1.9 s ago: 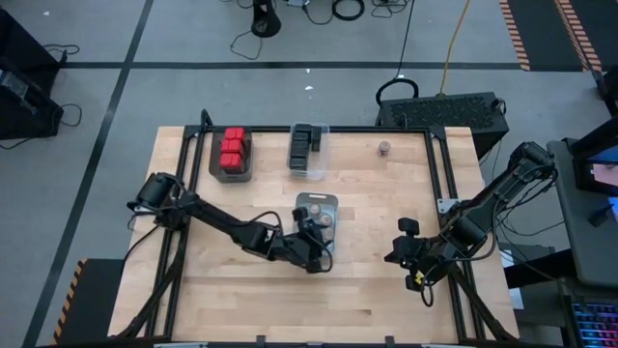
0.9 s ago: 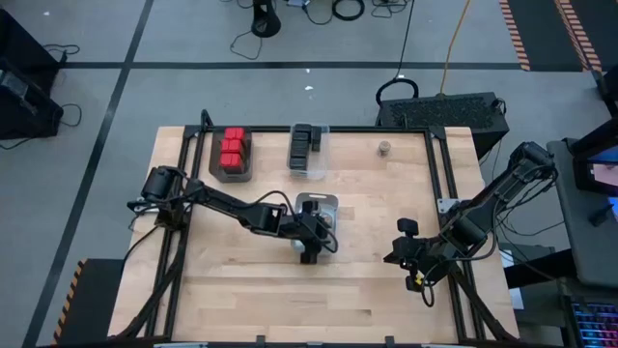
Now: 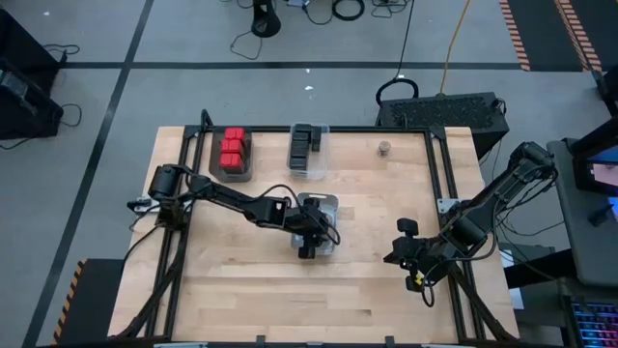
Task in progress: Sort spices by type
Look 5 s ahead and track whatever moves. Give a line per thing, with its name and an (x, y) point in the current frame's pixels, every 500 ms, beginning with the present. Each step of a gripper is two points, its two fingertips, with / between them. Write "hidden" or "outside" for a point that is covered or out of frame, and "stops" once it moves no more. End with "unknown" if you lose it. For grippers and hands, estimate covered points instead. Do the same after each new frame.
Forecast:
robot's left gripper: (328, 228)/(327, 240) (327, 229)/(326, 241) (327, 228)/(326, 242) (329, 229)/(327, 243) (335, 221)/(333, 236) (328, 225)/(326, 239) (328, 237)/(328, 238) (319, 234)/(319, 235) (317, 224)/(317, 224) (332, 225)/(331, 226) (312, 197)/(312, 198)
robot's right gripper: (384, 261)/(384, 261) (384, 261)/(384, 261) (384, 261)/(384, 261) (384, 261)/(384, 261) (384, 261)/(384, 261) (384, 261)/(384, 261) (384, 261)/(384, 261) (384, 261)/(384, 261) (384, 261)/(384, 261) (383, 261)/(383, 261) (367, 261)/(367, 261)

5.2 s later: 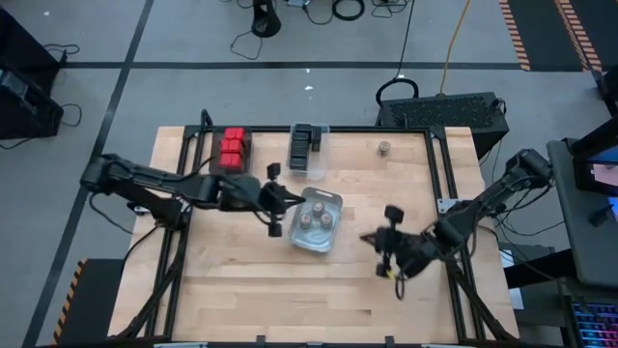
spice jar with silver lid: (384, 149) hidden hidden hidden hidden hidden hidden hidden hidden (358, 192) (354, 210)
robot's left gripper: (307, 199)/(307, 199) (292, 194)/(292, 196) (281, 181)/(281, 186) (281, 176)/(281, 191) (281, 176)/(281, 191) (280, 178)/(280, 192) (280, 178)/(280, 192) (280, 178)/(280, 192) (280, 179)/(280, 193) (285, 192)/(283, 207) (318, 204)/(317, 219)
robot's right gripper: (361, 240)/(361, 240) (369, 170)/(370, 169) (381, 147)/(393, 139) (375, 150)/(390, 142) (377, 150)/(392, 143) (373, 153)/(388, 147) (373, 155)/(389, 149) (375, 155)/(384, 152) (366, 163)/(373, 158) (355, 195)/(358, 189) (354, 218)/(356, 210)

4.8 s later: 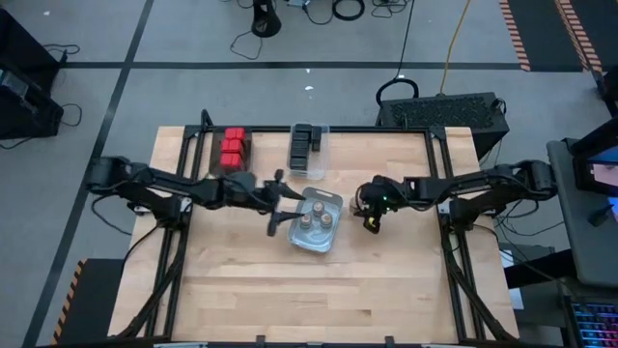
spice jar with silver lid: (355, 206) (352, 219) (352, 221) (352, 221) (352, 221) (351, 221) (351, 221) (357, 213) (361, 206) (363, 202) (364, 202)
robot's left gripper: (305, 200)/(303, 215) (338, 207)/(338, 222) (348, 207)/(348, 221) (350, 204)/(349, 227) (349, 204)/(349, 228) (357, 209)/(357, 232) (353, 216)/(353, 225) (351, 213)/(351, 224) (347, 206)/(347, 225) stops
robot's right gripper: (355, 212)/(357, 204) (353, 226)/(353, 217) (352, 229)/(352, 220) (351, 228)/(351, 220) (351, 228)/(351, 220) (350, 228)/(351, 220) (352, 227)/(352, 220) (360, 217)/(361, 212) (365, 210)/(372, 194) (365, 204)/(373, 190) (367, 204)/(371, 196)

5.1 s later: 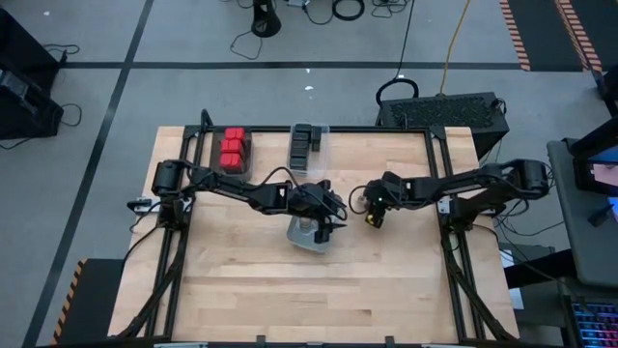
spice jar with silver lid: (364, 202) (359, 220) (356, 223) (354, 223) (352, 222) hidden hidden hidden hidden hidden hidden
robot's left gripper: (346, 207)/(346, 225) (352, 208)/(350, 227) (355, 217)/(350, 236) (356, 214)/(351, 234) (355, 215)/(352, 229) (353, 215)/(350, 228) (328, 213)/(325, 226) (317, 217)/(315, 229) (316, 224)/(313, 236) stops
robot's right gripper: (367, 205)/(370, 197) (359, 225)/(359, 215) (355, 234)/(354, 224) (352, 230)/(352, 220) (352, 230)/(351, 219) (353, 230)/(352, 213) (354, 221)/(356, 204) (354, 211)/(358, 196) (354, 207)/(358, 192) stops

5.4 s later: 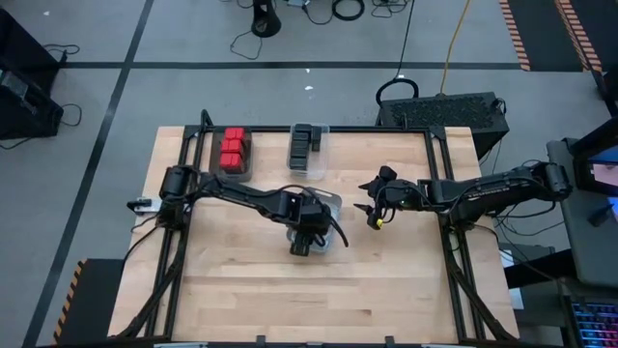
robot's left gripper: (316, 225)/(314, 236) (317, 223)/(314, 239) (317, 212)/(315, 230) (293, 191)/(294, 208) (285, 192)/(287, 209) (285, 192)/(286, 209) (286, 192)/(287, 209) (274, 186)/(276, 204) (254, 189)/(255, 206) (248, 192)/(249, 208) (247, 188)/(249, 203)
robot's right gripper: (354, 203)/(359, 188) (354, 203)/(359, 188) (353, 203)/(358, 190) (348, 200)/(348, 200) (340, 203)/(340, 203) (335, 200)/(335, 200) (331, 199)/(331, 199) (338, 196)/(338, 196) (363, 195)/(363, 195) (373, 195)/(373, 195) (378, 202)/(378, 202)

